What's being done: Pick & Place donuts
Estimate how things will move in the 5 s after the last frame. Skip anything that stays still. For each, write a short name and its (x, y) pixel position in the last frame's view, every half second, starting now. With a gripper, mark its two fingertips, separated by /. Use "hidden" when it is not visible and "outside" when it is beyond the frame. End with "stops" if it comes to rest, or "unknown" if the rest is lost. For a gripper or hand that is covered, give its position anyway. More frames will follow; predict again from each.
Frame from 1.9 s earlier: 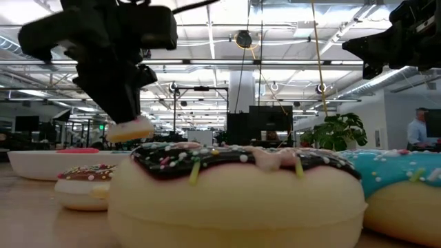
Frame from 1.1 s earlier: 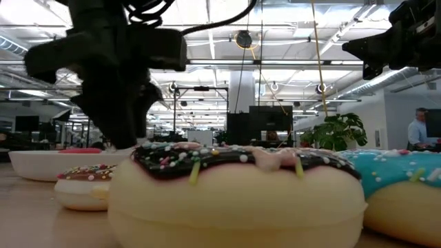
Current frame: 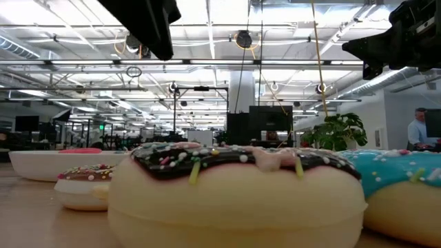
robot's left gripper: (171, 58)/(157, 45) (156, 46)/(150, 40) (159, 46)/(157, 44) (170, 37)/(167, 34) (192, 24)/(191, 19) (198, 23)/(197, 18) (202, 25)/(201, 21) (202, 25)/(201, 20) (203, 32)/(201, 26) (154, 5)/outside (144, 63)/(102, 50)

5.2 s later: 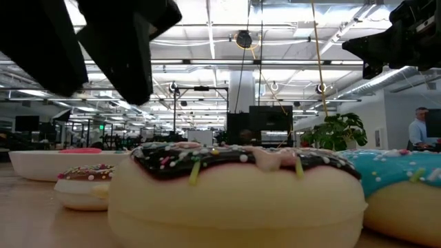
small chocolate sprinkled donut: (91, 187) (91, 187) (94, 184) (110, 170) (126, 155) (138, 98) (122, 67) (97, 85) (88, 95) (84, 113) (81, 126)
robot's left gripper: (143, 96)/(75, 84) (124, 147)/(62, 159) (137, 145)/(76, 154) (132, 177)/(78, 197) (140, 181)/(136, 183) (160, 85)/(159, 85) (138, 78)/(137, 78) (88, 114)/(87, 115) (95, 97)/(95, 98) (94, 112)/(91, 114) (89, 149)/(84, 153)

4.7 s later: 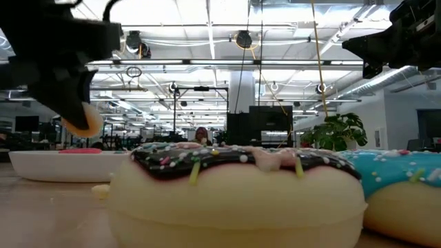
small chocolate sprinkled donut: (82, 120) (80, 131) (78, 142) (76, 150) (76, 150) (76, 150) (76, 154) (82, 153) (87, 151) hidden hidden
robot's left gripper: (90, 128)/(89, 128) (83, 157)/(76, 162) (86, 149)/(68, 161) (98, 129)/(79, 139) (76, 135)/(58, 142) (76, 136)/(58, 143) (72, 148)/(54, 157) (75, 150)/(71, 152) (79, 147)/(77, 149) (68, 150)/(58, 156) (71, 129)/(55, 136)

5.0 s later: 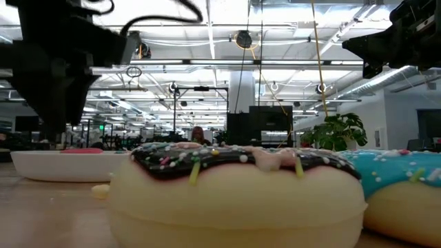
robot's left gripper: (71, 129)/(55, 136) (80, 62)/(79, 62) (113, 14)/(113, 14) outside (134, 15)/(133, 15) (116, 43)/(116, 43) (118, 56)/(117, 55) (119, 46)/(119, 46) (120, 47)/(119, 47) (119, 34)/(119, 34) (120, 42)/(119, 41)
robot's right gripper: (345, 46)/(345, 46) (345, 46)/(345, 46) (345, 46)/(345, 46) (345, 46)/(345, 46) (345, 46)/(345, 46) (344, 55)/(344, 55) (343, 58)/(343, 58) (344, 70)/(344, 70) (344, 75)/(344, 75) (351, 44)/(351, 44) outside

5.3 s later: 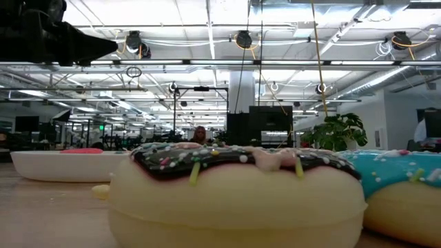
pink-frosted donut: hidden hidden hidden hidden hidden hidden (437, 18) hidden hidden (309, 52) (304, 113)
robot's right gripper: outside outside outside outside outside outside (423, 21)/(422, 22) outside outside (317, 31)/(317, 32) (288, 101)/(288, 102)

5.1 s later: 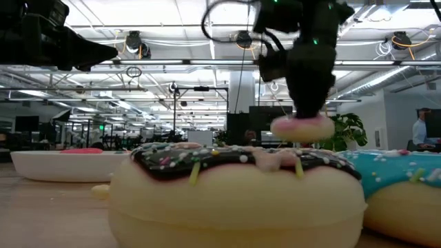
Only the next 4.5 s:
pink-frosted donut: (302, 129) (304, 146) (307, 147) (307, 157) stops
robot's right gripper: (291, 115)/(291, 115) (294, 138)/(294, 138) (297, 138)/(297, 139) (293, 138)/(297, 138) (290, 108)/(293, 112) (290, 48)/(284, 60) (284, 35)/(283, 37) (297, 48)/(297, 49) outside (298, 51)/(298, 51)

